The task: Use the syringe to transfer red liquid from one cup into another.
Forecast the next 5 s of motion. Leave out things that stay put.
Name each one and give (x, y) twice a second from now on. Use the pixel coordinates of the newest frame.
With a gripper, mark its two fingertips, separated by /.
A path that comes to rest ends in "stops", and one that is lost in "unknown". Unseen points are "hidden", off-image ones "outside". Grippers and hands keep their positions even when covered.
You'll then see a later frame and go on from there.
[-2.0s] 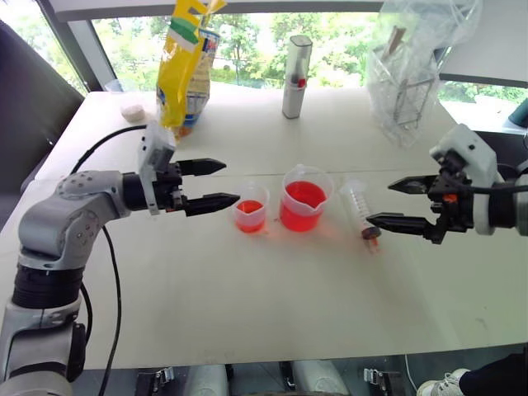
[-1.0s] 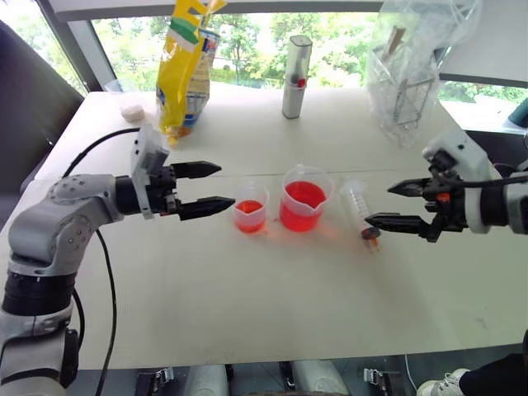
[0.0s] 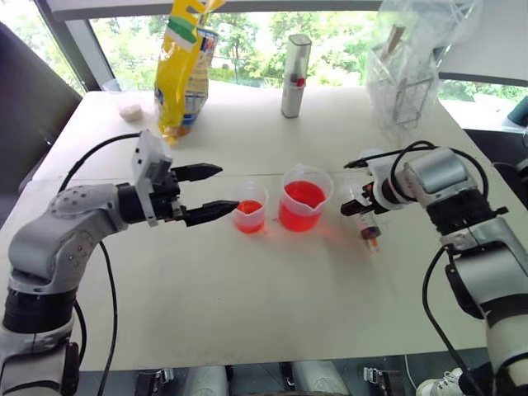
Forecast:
clear plastic syringe: (361, 210) (348, 177) (336, 144) (318, 131) (312, 146) (306, 162) stops
left gripper: (224, 169)/(240, 202) (237, 137)/(253, 171) (251, 104)/(266, 140) (271, 70)/(286, 108) (288, 83)/(301, 115) (304, 97)/(315, 123) (309, 105)/(314, 118) (308, 103)/(316, 122) (308, 106)/(317, 123) (311, 110)/(317, 119) (314, 111)/(317, 116)
right gripper: (363, 191)/(342, 211) (354, 161)/(329, 177) (346, 132)/(317, 142) (331, 122)/(299, 129) (324, 137)/(294, 144) (317, 152)/(289, 159) stops

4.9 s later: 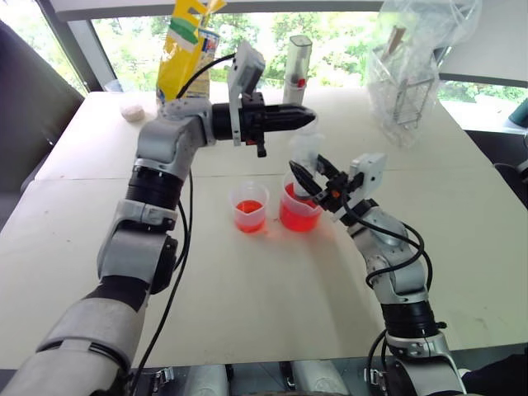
clear plastic syringe: (306, 161) (306, 160) (302, 160) (292, 160) (270, 161) (248, 162) (240, 163) (241, 163) (241, 163) (242, 164) (248, 150)
left gripper: (314, 111)/(317, 116) (314, 108)/(317, 113) (303, 83)/(316, 106) (277, 74)/(296, 100) (244, 75)/(263, 99) (212, 76)/(231, 99) (221, 95)/(237, 115) (236, 108)/(239, 113) (237, 111)/(240, 117) (238, 115)/(241, 120) (232, 117)/(244, 135)
right gripper: (316, 154)/(290, 161) (316, 156)/(290, 162) (313, 158)/(286, 165) (302, 157)/(275, 166) (280, 157)/(254, 168) (259, 157)/(232, 170) (250, 157)/(224, 171) (251, 156)/(226, 170) (250, 154)/(224, 167) (250, 153)/(224, 167) (258, 140)/(231, 153)

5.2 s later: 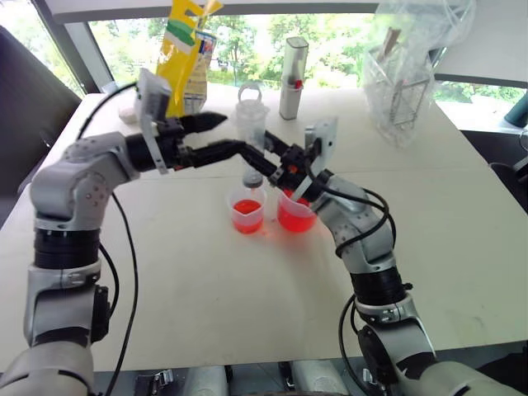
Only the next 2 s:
clear plastic syringe: (252, 139) (300, 109) (343, 119) (356, 176) (364, 210)
left gripper: (229, 117)/(246, 144) (211, 133)/(230, 161) (218, 154)/(236, 183) (222, 159)/(240, 189) (223, 166)/(241, 196)
right gripper: (263, 131)/(236, 144) (311, 98)/(282, 108) (354, 102)/(326, 112) (367, 152)/(338, 163) (373, 176)/(346, 191)

